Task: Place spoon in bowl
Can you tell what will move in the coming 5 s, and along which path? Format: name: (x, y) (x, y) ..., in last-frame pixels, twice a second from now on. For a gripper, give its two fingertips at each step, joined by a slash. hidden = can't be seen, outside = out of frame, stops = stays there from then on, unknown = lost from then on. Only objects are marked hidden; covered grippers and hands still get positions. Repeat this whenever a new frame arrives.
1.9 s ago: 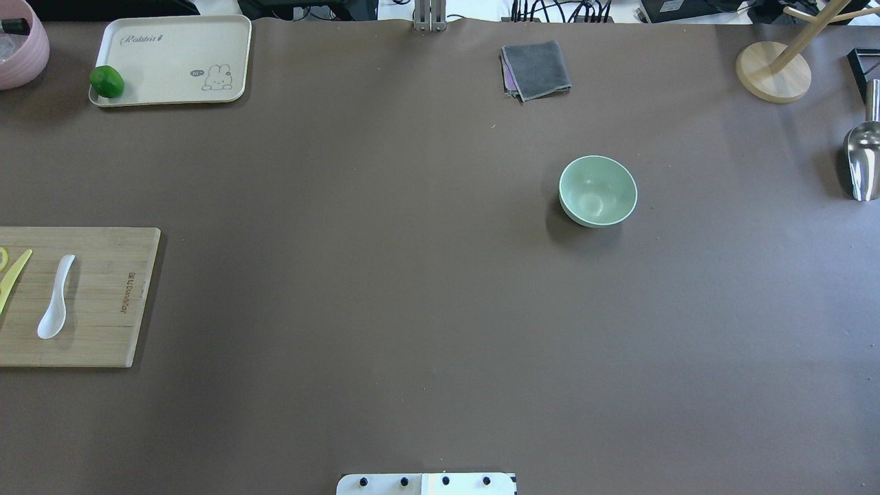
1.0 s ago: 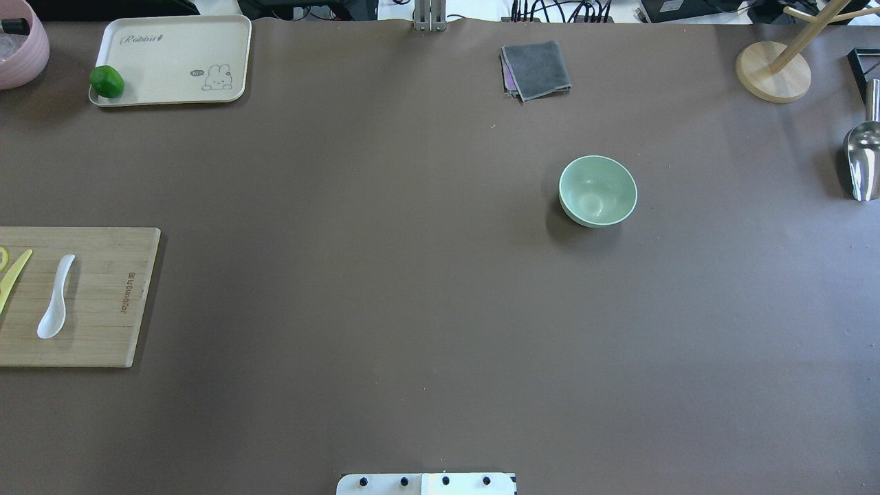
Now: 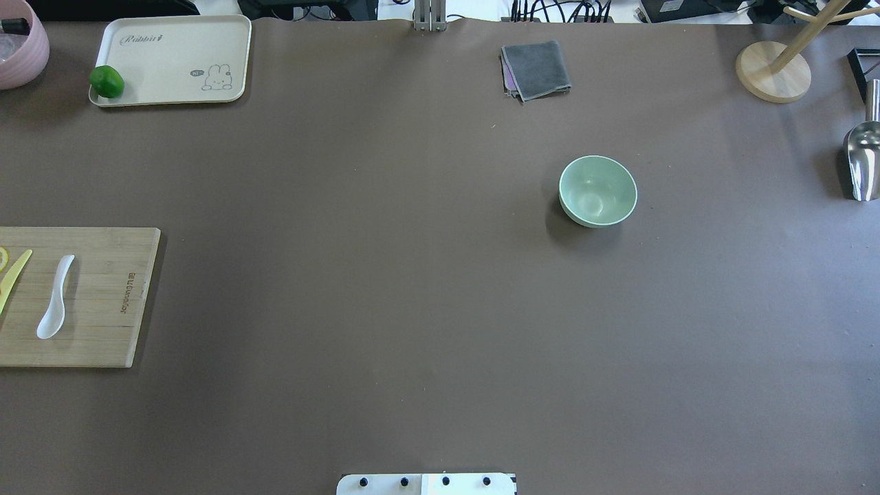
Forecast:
mint green bowl: (598, 191) (598, 191) (598, 191) (598, 191) (598, 191) (581, 187) (533, 196) (460, 217) (413, 232) (415, 237) (417, 239)
robot's right gripper: outside (852, 170)/outside (690, 182)/(733, 201) (632, 202)/(660, 215) (620, 205)/(634, 211) (620, 206)/(622, 207) (568, 207)/(570, 208) (472, 247)/(474, 248) (441, 249)/(450, 256) (433, 214)/(472, 241) (556, 169)/(614, 188)

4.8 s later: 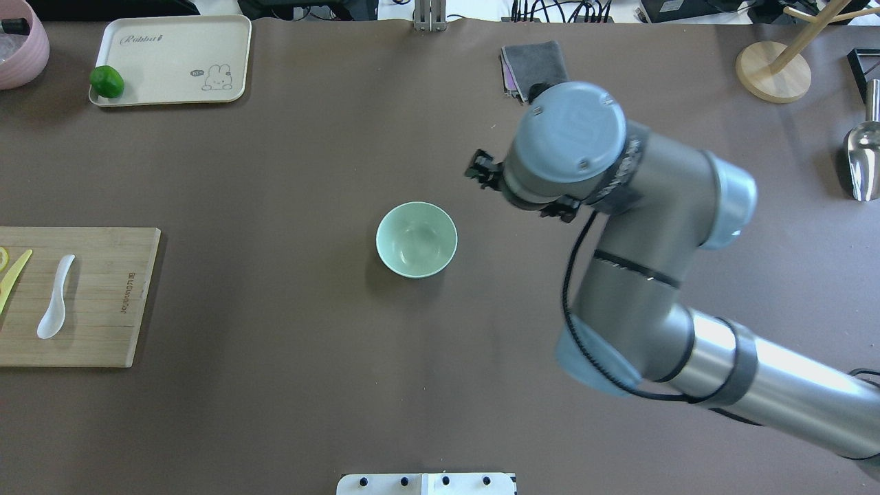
white soup spoon: (55, 300) (55, 300) (55, 300) (55, 300) (55, 300) (55, 300) (55, 300) (56, 299) (70, 293) (174, 257) (293, 226)
robot's left gripper: outside outside/(3, 220) (5, 247)/(57, 243) (43, 247)/(75, 245) (44, 251)/(73, 249) (36, 256)/(65, 255) (39, 262)/(65, 260) (46, 265)/(66, 264) (62, 259)/(72, 258) (134, 218)/(143, 216) (275, 192)/(283, 187)
robot's right gripper: (487, 184)/(539, 210) (655, 160)/(717, 171) (828, 163)/outside outside outside outside outside outside outside outside outside

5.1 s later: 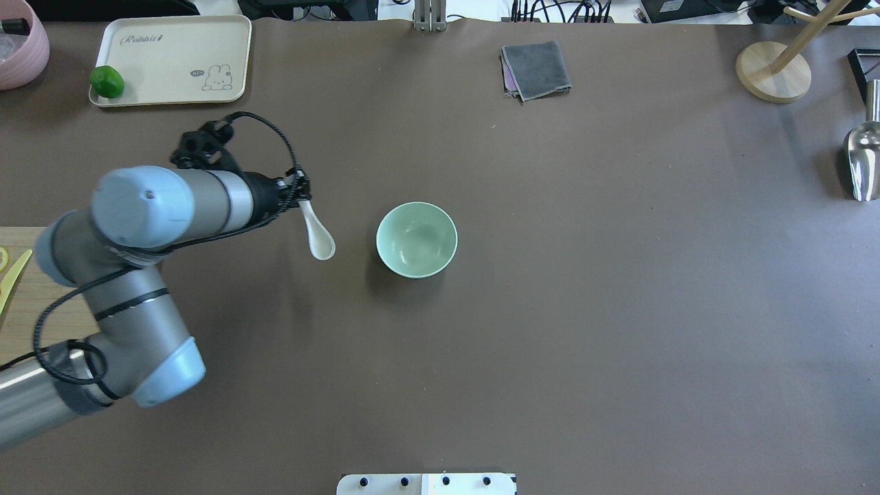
white soup spoon: (316, 227) (349, 230) (382, 233) (406, 235) stops
robot's left gripper: (296, 194)/(303, 189) (382, 205)/(390, 199) (386, 214)/(401, 203) (332, 228)/(381, 207) (193, 203)/(260, 200) outside/(35, 166) outside outside outside outside outside

